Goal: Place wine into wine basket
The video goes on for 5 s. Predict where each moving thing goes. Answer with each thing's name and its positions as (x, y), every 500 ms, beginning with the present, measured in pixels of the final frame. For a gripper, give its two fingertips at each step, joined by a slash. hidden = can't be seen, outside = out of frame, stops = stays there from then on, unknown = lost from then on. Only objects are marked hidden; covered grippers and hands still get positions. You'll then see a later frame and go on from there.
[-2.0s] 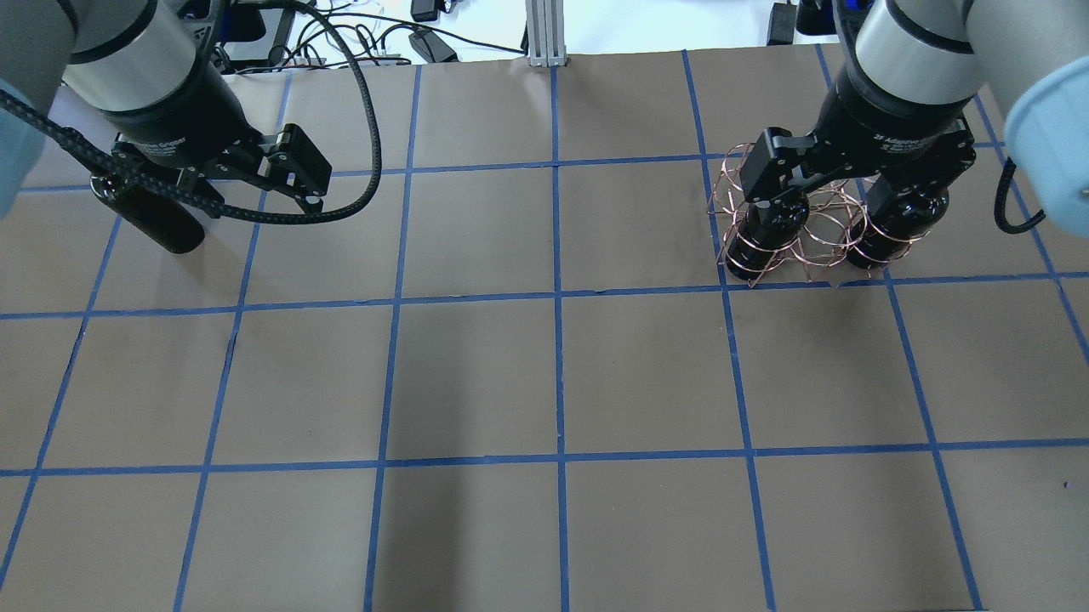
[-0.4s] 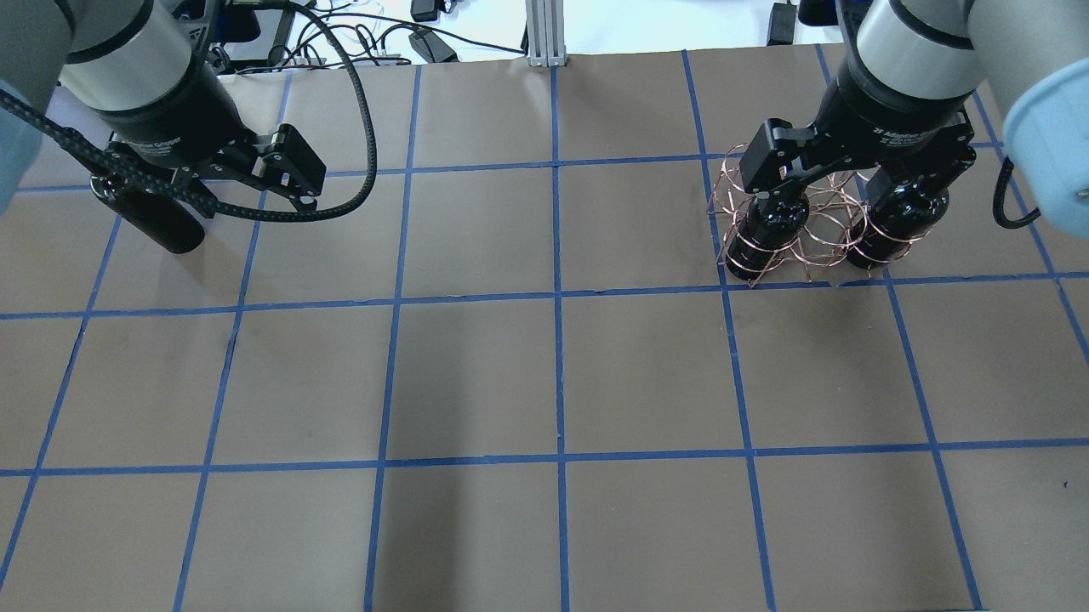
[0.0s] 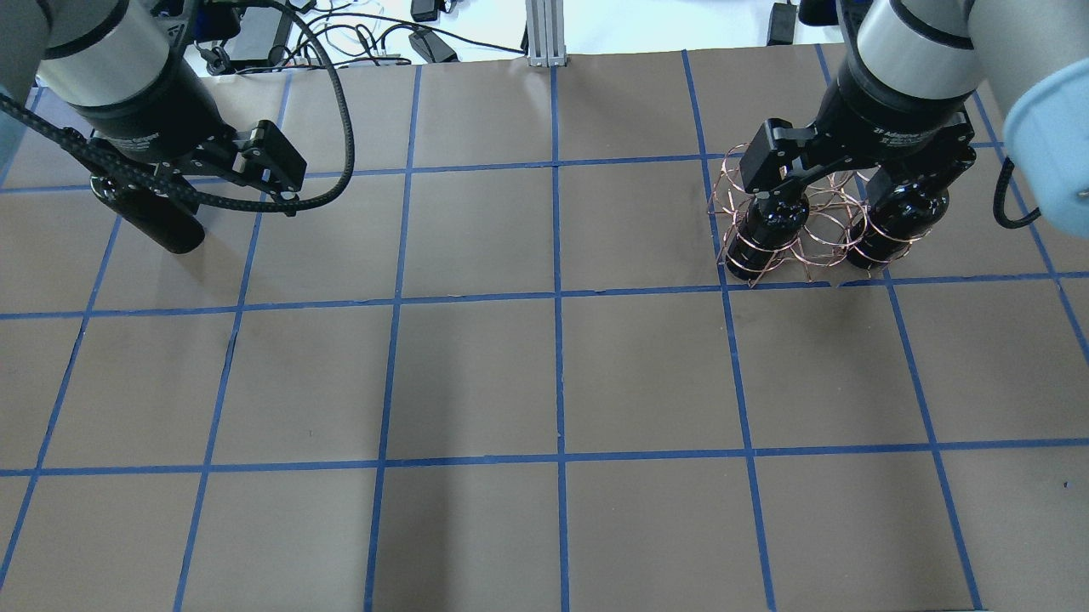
dark wine bottle: (138, 195) (138, 195) (138, 195) (138, 195) (138, 195) (138, 195) (138, 195) (138, 195) (139, 196) (143, 199) (217, 196)
robot's left gripper: (177, 198)/(265, 202) (55, 176)/(137, 183) outside/(67, 156) (5, 148)/(75, 153) (33, 143)/(98, 146) (51, 141)/(105, 142) (59, 143)/(112, 144) (70, 148)/(111, 148) (87, 158)/(108, 158) (88, 154)/(110, 154) (159, 137)/(182, 137)

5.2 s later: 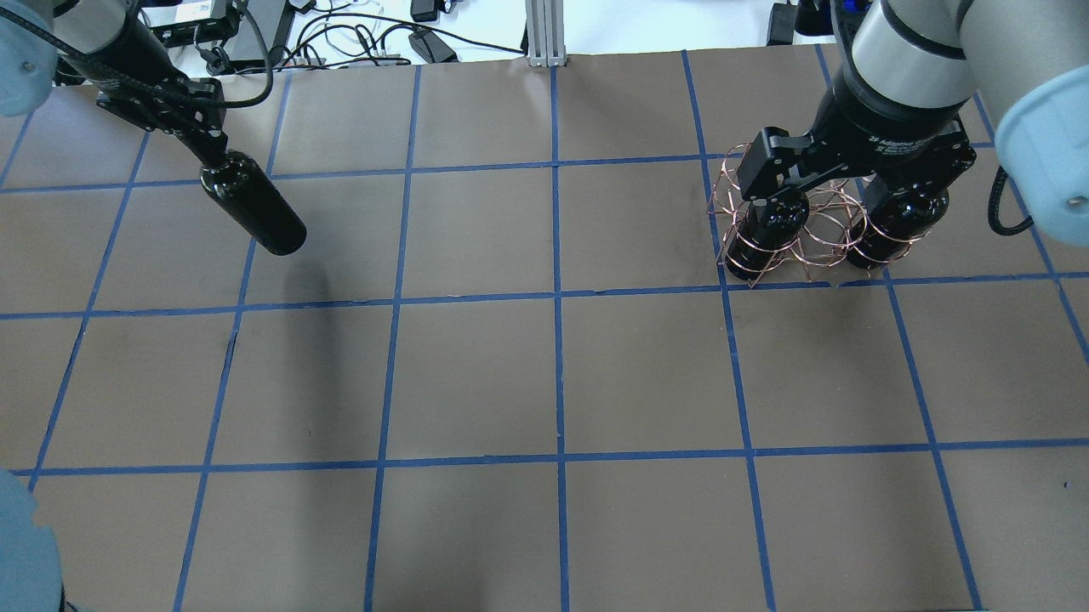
dark wine bottle: (247, 195) (345, 236) (420, 285) (458, 325) (459, 337) stops
robot's left gripper: (199, 145)/(222, 144) (305, 186)/(329, 185) (399, 240)/(424, 240) (431, 278)/(456, 279) (431, 288)/(456, 289) (406, 266)/(468, 268) (333, 198)/(411, 192) (214, 171)/(295, 161) (136, 191)/(223, 183) (114, 211)/(204, 201) (101, 217)/(192, 208)
robot's right gripper: (760, 218)/(856, 211) (760, 218)/(857, 212) (760, 217)/(857, 211) (761, 217)/(858, 211) (761, 217)/(858, 211) (761, 218)/(858, 212) (756, 211)/(854, 206) (721, 221)/(815, 216) (714, 210)/(806, 204) (639, 227)/(731, 225) (464, 262)/(553, 273)

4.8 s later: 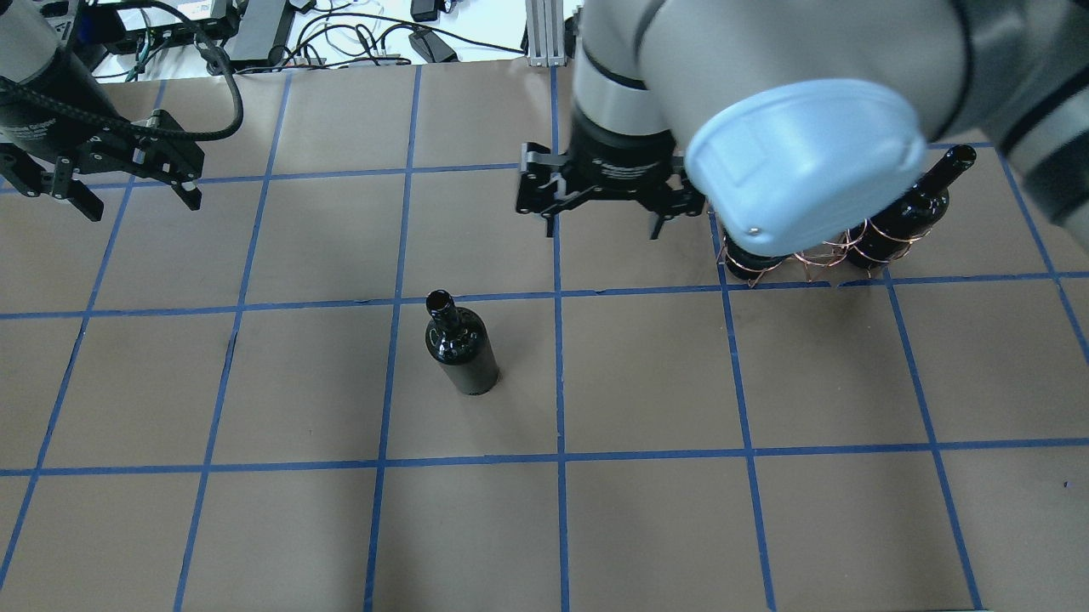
robot's left gripper: (103, 214)/(194, 204) (102, 219)/(192, 211) (95, 220)/(184, 211) (98, 219)/(187, 210) (97, 220)/(186, 210) (94, 219)/(184, 210) (94, 224)/(183, 215) (94, 227)/(183, 218) (83, 232)/(172, 223) (74, 234)/(163, 226) (76, 237)/(164, 231)
robot's right gripper: (537, 236)/(629, 241) (410, 294)/(494, 307) (414, 329)/(492, 340) (416, 332)/(487, 342) (414, 323)/(486, 333) (433, 318)/(485, 325) (434, 318)/(481, 326) (436, 318)/(478, 325) (438, 317)/(470, 323) (435, 325)/(466, 330) (434, 330)/(462, 336)

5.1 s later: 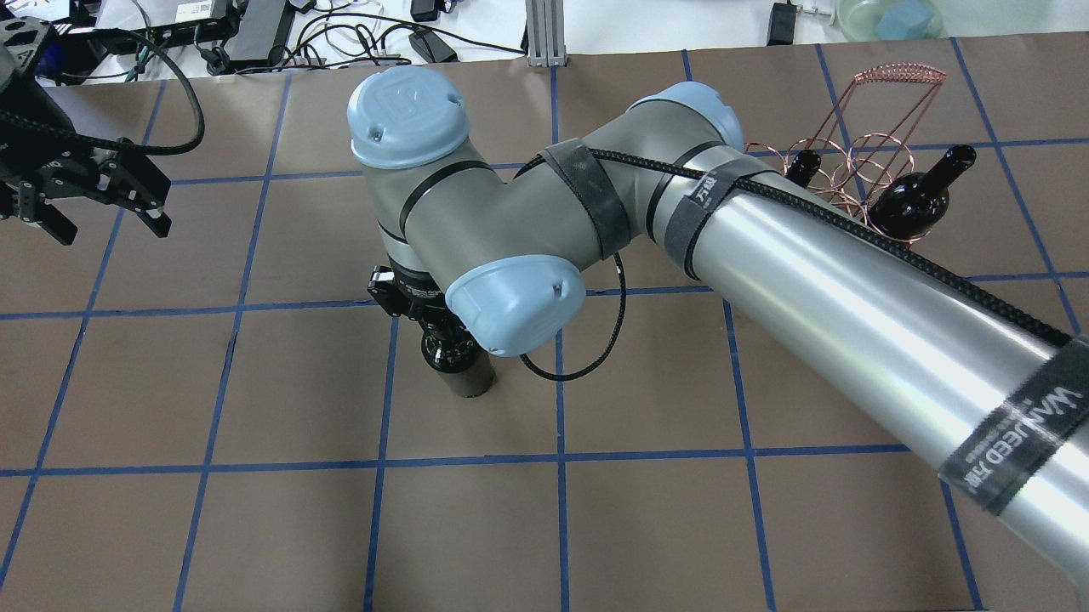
dark wine bottle: (454, 347) (459, 339) (527, 310) (719, 264) (870, 257) (929, 226) (905, 193) (890, 178) (877, 166) (868, 160) (866, 166)
robot's left gripper: (76, 237)/(164, 231) (76, 237)/(163, 232) (77, 236)/(164, 232) (87, 233)/(173, 228) (126, 225)/(211, 215) (172, 227)/(260, 219) (188, 245)/(276, 237) stops
robot's right gripper: (434, 330)/(462, 336) (437, 320)/(465, 326) (506, 276)/(536, 283) (701, 224)/(735, 227) (884, 214)/(921, 212) (953, 181)/(989, 177) (922, 142)/(955, 139) (902, 119)/(932, 116) (886, 115)/(916, 112) (883, 121)/(912, 118) (881, 129)/(910, 126)

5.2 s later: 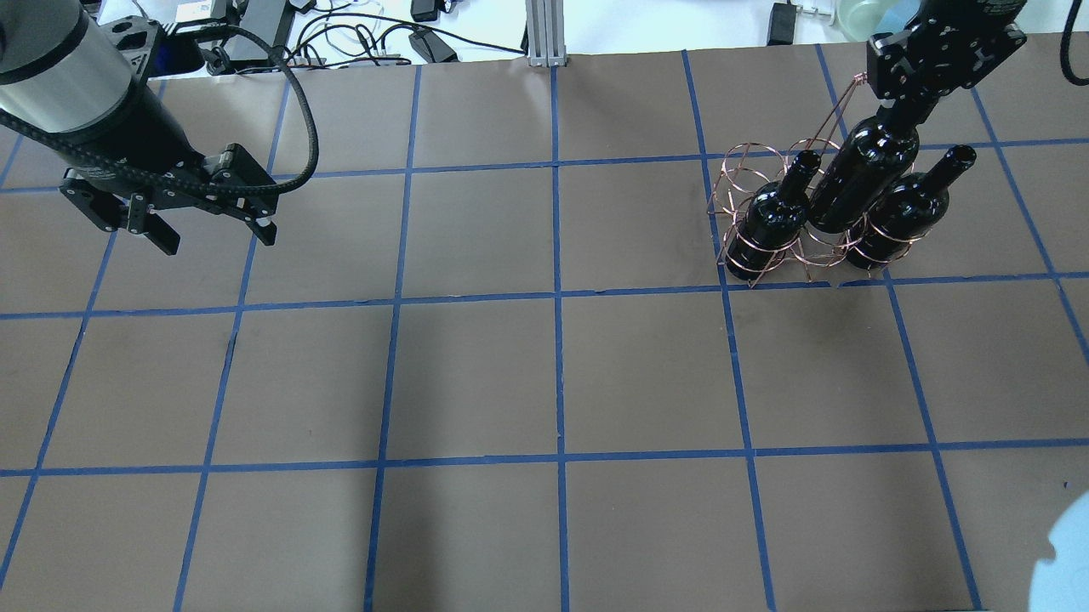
dark wine bottle: (866, 168) (860, 176) (856, 184) (851, 191) (846, 197) (842, 203) (839, 207) stops
robot's right gripper: (880, 131)/(909, 128) (875, 137)/(904, 134) (867, 148)/(894, 146) (861, 155)/(888, 153) (855, 163)/(881, 160) (850, 168)/(876, 165) (846, 173)/(871, 171) (837, 159)/(900, 153) (852, 126)/(939, 115) (746, 154)/(848, 151) (723, 177)/(820, 173)

